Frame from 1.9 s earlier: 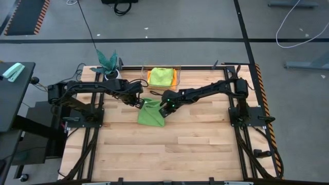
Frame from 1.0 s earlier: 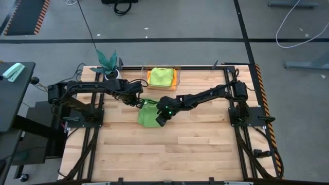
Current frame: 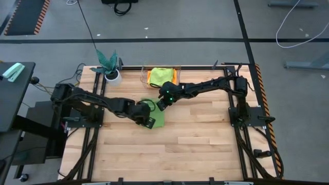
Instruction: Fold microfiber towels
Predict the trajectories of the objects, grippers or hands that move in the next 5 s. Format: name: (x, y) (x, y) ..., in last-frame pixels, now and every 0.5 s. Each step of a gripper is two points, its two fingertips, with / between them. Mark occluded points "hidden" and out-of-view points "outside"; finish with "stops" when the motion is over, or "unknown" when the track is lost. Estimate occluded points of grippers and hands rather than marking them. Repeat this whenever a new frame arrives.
green microfiber towel: (152, 113) (152, 112) (152, 111) (152, 110) (152, 108) (153, 110) (155, 114) (158, 121) stops
robot's left gripper: (149, 123)/(150, 124) (148, 123)/(149, 124) (151, 123)/(151, 123) (150, 125)/(150, 126) (150, 125)/(151, 125) (138, 114)/(138, 114) (136, 105)/(137, 105) (138, 105)/(138, 105) (145, 104)/(145, 104) (159, 113)/(159, 113) (160, 121)/(160, 121)
robot's right gripper: (158, 105)/(158, 105) (159, 111)/(159, 111) (159, 106)/(159, 106) (154, 96)/(154, 96) (157, 99)/(157, 99) (164, 107)/(164, 107) (168, 117)/(168, 117) (172, 123)/(172, 123) (170, 121)/(170, 121) (170, 117)/(170, 117) (168, 118)/(168, 118)

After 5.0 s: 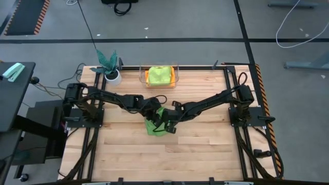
robot's left gripper: (160, 121)/(160, 121) (157, 116)/(158, 116) (156, 114)/(157, 115) (155, 113)/(155, 114) (153, 108)/(154, 108) (152, 99)/(153, 100) (154, 111)/(155, 112) (156, 117)/(156, 118) stops
robot's right gripper: (168, 118)/(168, 118) (166, 119)/(166, 119) (165, 122)/(165, 122) (165, 124)/(165, 124) stops

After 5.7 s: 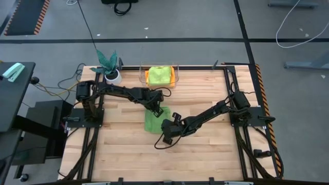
robot's left gripper: (156, 108)/(156, 108) (155, 102)/(155, 102) (154, 108)/(155, 109) (157, 116)/(157, 116) (158, 116)/(158, 117) (157, 106)/(157, 107) (157, 107)/(158, 108) (156, 114)/(156, 115) (154, 107)/(155, 107) (153, 99)/(153, 99) (141, 95)/(141, 96)
robot's right gripper: (165, 127)/(165, 127) (165, 128)/(165, 128) (165, 127)/(165, 127) (165, 127)/(165, 127) (165, 127)/(165, 127) (165, 128)/(165, 128) (165, 128)/(165, 128) (165, 127)/(165, 127) (165, 128)/(165, 128) (165, 127)/(165, 127) (165, 113)/(165, 113)

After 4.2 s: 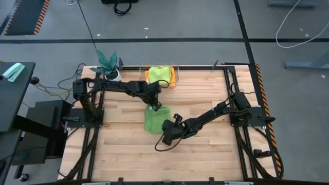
robot's left gripper: (154, 102)/(155, 103) (149, 96)/(149, 96) (140, 98)/(140, 98) (136, 102)/(137, 103) (141, 102)/(141, 103) (143, 102)/(143, 102) (145, 101)/(145, 102) (145, 101)/(146, 102) (145, 101)/(145, 102) (141, 104)/(141, 105) (141, 113)/(142, 113)
robot's right gripper: (165, 128)/(165, 128) (163, 122)/(163, 122) (170, 112)/(170, 112) (174, 117)/(176, 115) (172, 120)/(175, 119) (174, 116)/(177, 116) (171, 118)/(174, 118) (165, 119)/(168, 119) (165, 121)/(168, 120) (163, 119)/(167, 119) (162, 120)/(166, 120)

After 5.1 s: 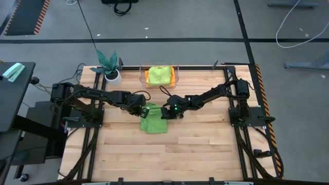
green microfiber towel: (154, 119) (153, 118) (152, 118) (153, 117) (154, 102) (155, 88) (160, 70) (161, 55) (153, 58) (155, 63) (157, 68)
robot's left gripper: (140, 113)/(141, 113) (145, 114)/(145, 114) (145, 113)/(146, 113) (145, 112)/(145, 112) (142, 108)/(143, 108) (140, 106)/(141, 106) (140, 105)/(140, 105) (142, 103)/(143, 103) stops
robot's right gripper: (162, 119)/(165, 120) (161, 119)/(164, 119) (160, 117)/(161, 117) (160, 115)/(160, 115) (162, 106)/(162, 106) (161, 91)/(161, 91) (162, 64)/(162, 64) (161, 50)/(161, 50) (153, 50)/(153, 50) (159, 64)/(159, 64) (163, 76)/(163, 76)

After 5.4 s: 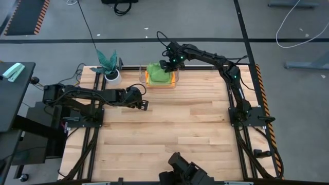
robot's right gripper: (165, 72)/(166, 72) (166, 73)/(168, 73) (166, 66)/(171, 65) (160, 70)/(161, 70) (162, 72)/(162, 72) (159, 71)/(159, 71) (149, 67)/(149, 67) (158, 58)/(158, 58) (173, 57)/(174, 57) (178, 63)/(178, 62) (178, 63)/(178, 62)

